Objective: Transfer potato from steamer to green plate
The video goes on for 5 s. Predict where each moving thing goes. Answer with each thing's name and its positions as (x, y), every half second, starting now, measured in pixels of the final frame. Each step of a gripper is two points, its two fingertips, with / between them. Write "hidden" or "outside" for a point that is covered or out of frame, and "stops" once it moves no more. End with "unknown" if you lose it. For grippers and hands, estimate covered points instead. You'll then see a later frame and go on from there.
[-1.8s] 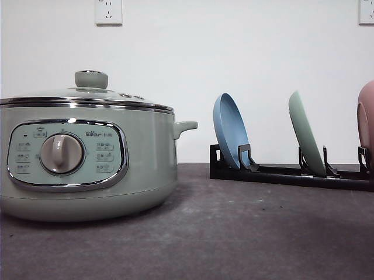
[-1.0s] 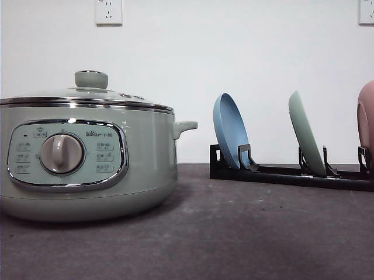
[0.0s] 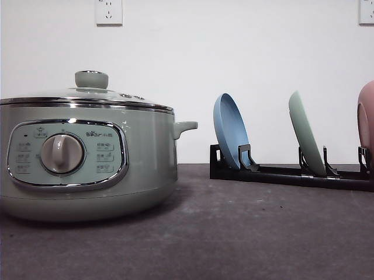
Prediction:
green plate: (307, 134) (307, 134) (307, 134) (307, 134) (307, 134) (307, 134) (307, 134) (305, 132) (304, 118) (304, 84) (304, 50)
right gripper: outside outside outside (293, 5)/(328, 23) (286, 40)/(320, 55) (280, 83)/(310, 92) (282, 98)/(303, 103) (283, 99)/(297, 99) (281, 86)/(291, 83) (274, 53)/(283, 50) (267, 21)/(275, 16)

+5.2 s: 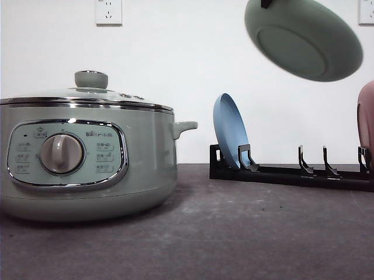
green plate: (304, 37) (301, 93) (297, 149) (294, 205) (294, 226) stops
left gripper: outside outside outside outside outside outside outside outside outside (56, 44)/(101, 27) (74, 83)/(117, 73)
right gripper: (265, 8)/(272, 2) (266, 77)/(273, 70) (266, 146)/(273, 138) (267, 215)/(273, 205) (234, 228)/(262, 201) (197, 63)/(229, 71) outside outside outside outside outside

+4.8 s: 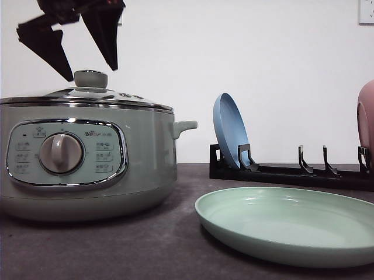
glass steamer lid with knob: (88, 95) (88, 95) (88, 95) (88, 95) (88, 95) (69, 58) (29, 50) (10, 49) (7, 49) stops
left gripper: (71, 80)/(115, 70) (78, 86)/(120, 78) (78, 86)/(112, 81) (79, 85)/(108, 82) (80, 85)/(105, 82) (55, 42)/(82, 38) outside outside outside outside outside
right gripper: outside outside outside outside outside outside outside (187, 0)/(209, 6) (143, 0)/(171, 17) (93, 31)/(129, 55) (80, 100)/(117, 112)

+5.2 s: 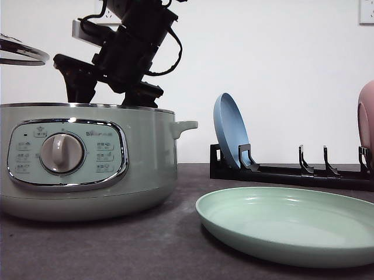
glass steamer lid with knob: (7, 49) (7, 49) (7, 49) (7, 49) (8, 49) (13, 46) (19, 44) (22, 42) (25, 41) (29, 38) (48, 30)
orange-brown potato: hidden hidden hidden hidden (158, 3) (231, 4) (285, 59) (297, 134) (306, 200) (303, 208) (303, 208)
left gripper: outside outside outside outside outside outside (0, 22)/(4, 15) (0, 21)/(8, 14) (0, 21)/(12, 14) (0, 20)/(20, 13) (25, 13)/(51, 6)
right gripper: (75, 127)/(112, 134) (77, 137)/(110, 142) (80, 145)/(107, 149) (96, 112)/(122, 115) (140, 13)/(171, 14) outside (272, 63)/(318, 68) (275, 131)/(324, 136) (282, 198)/(332, 202) (271, 197)/(333, 209) (259, 84)/(312, 101)

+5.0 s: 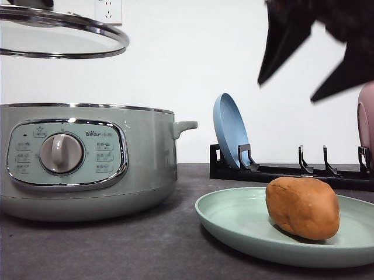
glass steamer lid with knob: (48, 30) (69, 54) (84, 78) (86, 88) (85, 88) (87, 88) (89, 92) (89, 93) stops
left gripper: (25, 13)/(51, 6) (53, 36)/(82, 33) (75, 62)/(102, 60) (79, 72)/(105, 71) (76, 73)/(104, 72) (79, 72)/(106, 71) (81, 81)/(108, 79) (81, 82)/(108, 80) (81, 85)/(108, 83) (76, 86)/(111, 82) (68, 36)/(104, 21)
right gripper: (259, 84)/(312, 101) (264, 20)/(312, 42) (273, 17)/(322, 38) (275, 19)/(325, 38) (277, 20)/(326, 38) (277, 20)/(327, 38) (277, 20)/(327, 38) (277, 20)/(327, 38) (277, 20)/(327, 38) (277, 20)/(327, 38) (271, 20)/(319, 45)

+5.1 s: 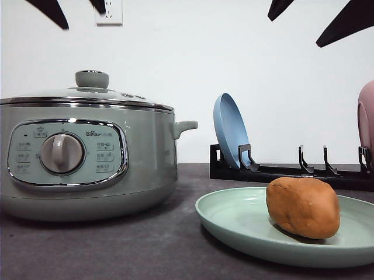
right gripper: (271, 20)/(318, 45) (265, 8)/(309, 52) (256, 1)/(291, 34) (254, 0)/(286, 30) (254, 0)/(286, 30) (254, 0)/(286, 30) (254, 0)/(286, 30) (254, 0)/(286, 30) (254, 0)/(286, 30) (254, 0)/(286, 30) (261, 0)/(293, 16)

